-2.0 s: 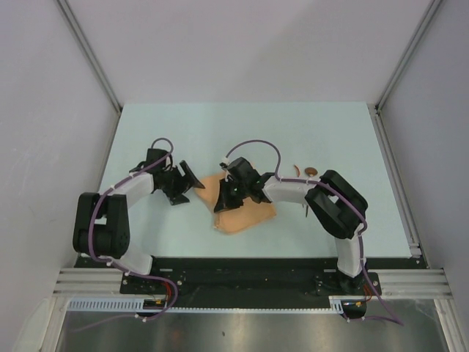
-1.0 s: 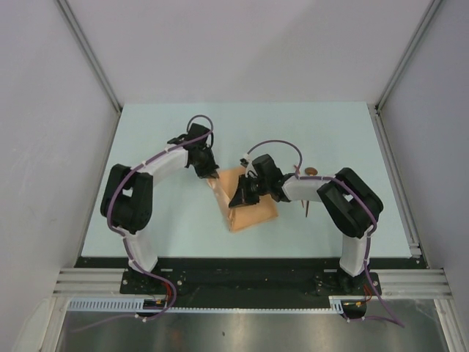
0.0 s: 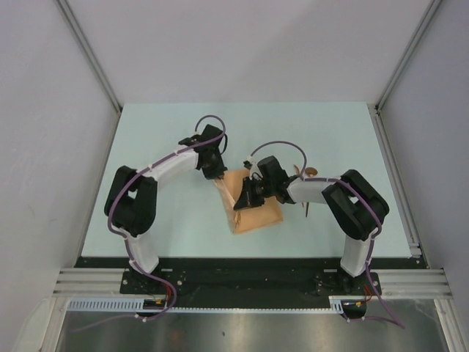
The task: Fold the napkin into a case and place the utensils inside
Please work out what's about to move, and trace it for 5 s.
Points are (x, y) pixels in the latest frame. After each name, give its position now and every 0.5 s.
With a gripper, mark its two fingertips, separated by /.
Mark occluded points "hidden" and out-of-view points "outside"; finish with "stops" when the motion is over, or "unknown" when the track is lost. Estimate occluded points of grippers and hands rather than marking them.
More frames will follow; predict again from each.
orange cloth napkin: (249, 200) (251, 199) (255, 200) (256, 200) stops
robot's left gripper: (221, 177)/(221, 177) (223, 174)/(223, 174) (234, 173)/(234, 173) (238, 174)/(238, 174) (241, 171)/(241, 171) (241, 172)/(241, 172) (241, 172)/(241, 172) (247, 174)/(247, 174) (253, 178)/(253, 178) stops
robot's right gripper: (235, 209)/(235, 209) (232, 208)/(232, 208) (243, 206)/(243, 206) (246, 207)/(246, 207) (247, 213)/(253, 214) (253, 174)/(255, 175) (249, 174)/(249, 174) (247, 174)/(247, 174) (247, 174)/(247, 174) (252, 173)/(252, 173) (255, 175)/(255, 175)

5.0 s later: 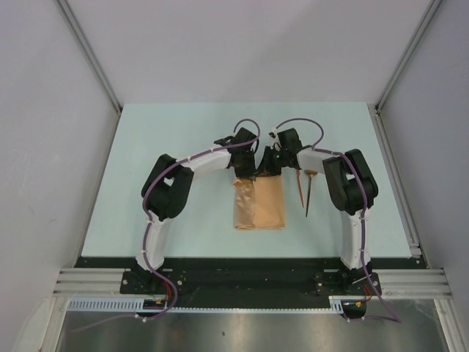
robot's left gripper: (255, 180)/(255, 180) (255, 179)/(255, 179) (256, 177)/(256, 177) (253, 179)/(258, 177) (244, 173)/(259, 170) (242, 184)/(243, 184) (245, 215)/(245, 215) (245, 214)/(245, 214) (240, 168)/(246, 167) (233, 172)/(233, 172) (241, 175)/(241, 175)
robot's right gripper: (255, 175)/(255, 175) (256, 192)/(259, 193) (247, 208)/(249, 208) (251, 214)/(251, 214) (250, 212)/(250, 212) (250, 212)/(250, 212) (251, 204)/(251, 204) (246, 182)/(246, 182) (253, 180)/(253, 180) stops

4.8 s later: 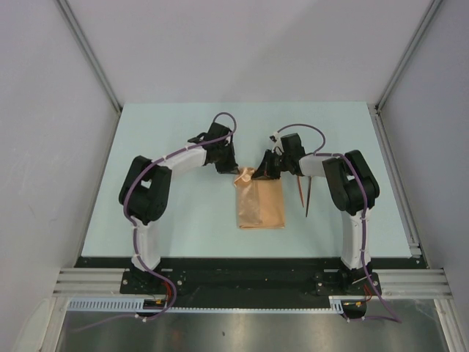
robot's left gripper: (239, 173)/(239, 173) (244, 173)/(244, 173) (245, 172)/(245, 172) (250, 171)/(250, 171) (251, 171)/(251, 171) (247, 172)/(250, 171) (248, 198)/(249, 198) (249, 203)/(250, 203) (245, 166)/(245, 166) (252, 167)/(252, 167) (253, 171)/(253, 171)
robot's right gripper: (253, 177)/(253, 177) (252, 177)/(252, 177) (252, 175)/(252, 175) (252, 169)/(252, 169) (256, 167)/(256, 167) (255, 171)/(255, 171) (255, 169)/(255, 169) (257, 173)/(257, 173) (254, 185)/(255, 185) (240, 210)/(240, 210) (250, 223)/(250, 223)

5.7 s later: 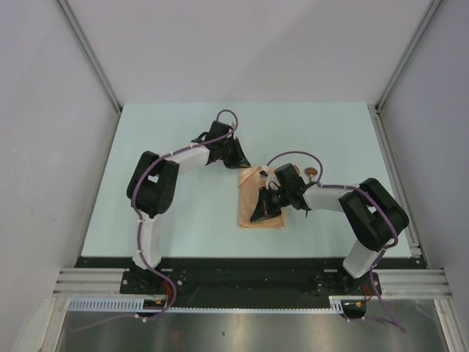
robot's left gripper: (249, 166)/(250, 166) (240, 164)/(245, 163) (236, 168)/(241, 167) (237, 171)/(242, 170) (243, 165)/(252, 165) (282, 205)/(297, 213) (278, 217)/(289, 224) (279, 222)/(283, 224) (272, 220)/(272, 220) (269, 217)/(269, 217) (269, 213)/(269, 213)
robot's right gripper: (251, 220)/(251, 220) (252, 225)/(252, 225) (253, 227)/(253, 227) (254, 227)/(254, 227) (270, 200)/(277, 202) (315, 175)/(330, 188) (315, 175)/(330, 188) (305, 176)/(322, 189) (286, 176)/(301, 187) (273, 183)/(286, 194) (269, 186)/(278, 194)

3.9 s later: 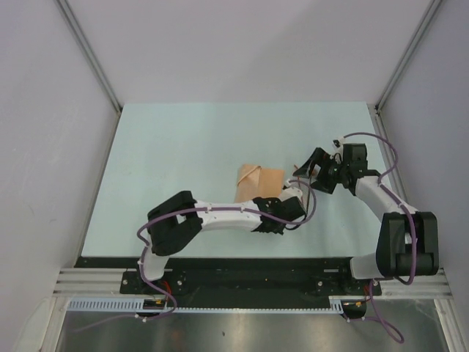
robot's left gripper: (275, 223)/(275, 223) (268, 219)/(268, 219) (269, 214)/(269, 214) (269, 213)/(269, 213) (269, 214)/(269, 214) (269, 217)/(269, 217) (269, 215)/(279, 219) (242, 177)/(242, 177) (245, 177)/(245, 177) (246, 178)/(246, 178) (239, 176)/(246, 174)
robot's right gripper: (294, 174)/(309, 185) (273, 183)/(287, 194) (270, 185)/(281, 194) (267, 188)/(276, 195) (265, 194)/(272, 202) (271, 189)/(273, 192) (271, 188)/(271, 188) (270, 188)/(270, 188) (262, 184)/(262, 184) (251, 186)/(251, 186) (251, 187)/(251, 187)

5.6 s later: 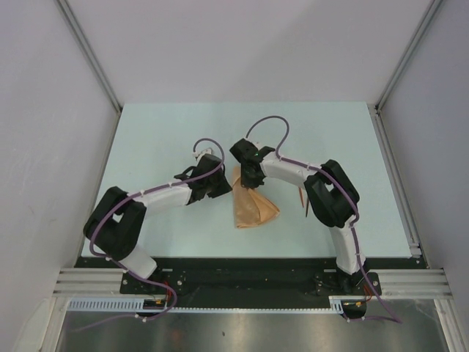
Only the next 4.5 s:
robot's left gripper: (226, 190)/(230, 188) (216, 198)/(219, 196) (178, 167)/(187, 160) (180, 147)/(190, 140) (208, 125)/(217, 122) (228, 139)/(236, 138) (187, 134)/(195, 126) (184, 155)/(191, 147) (198, 174)/(202, 170) (234, 195)/(234, 195)
robot's right gripper: (249, 187)/(249, 187) (251, 186)/(251, 186) (247, 187)/(247, 187) (245, 187)/(246, 187) (245, 185)/(245, 185) (248, 184)/(248, 184) (243, 184)/(243, 184) (237, 185)/(239, 184) (235, 191)/(250, 187) (262, 186)/(284, 184)

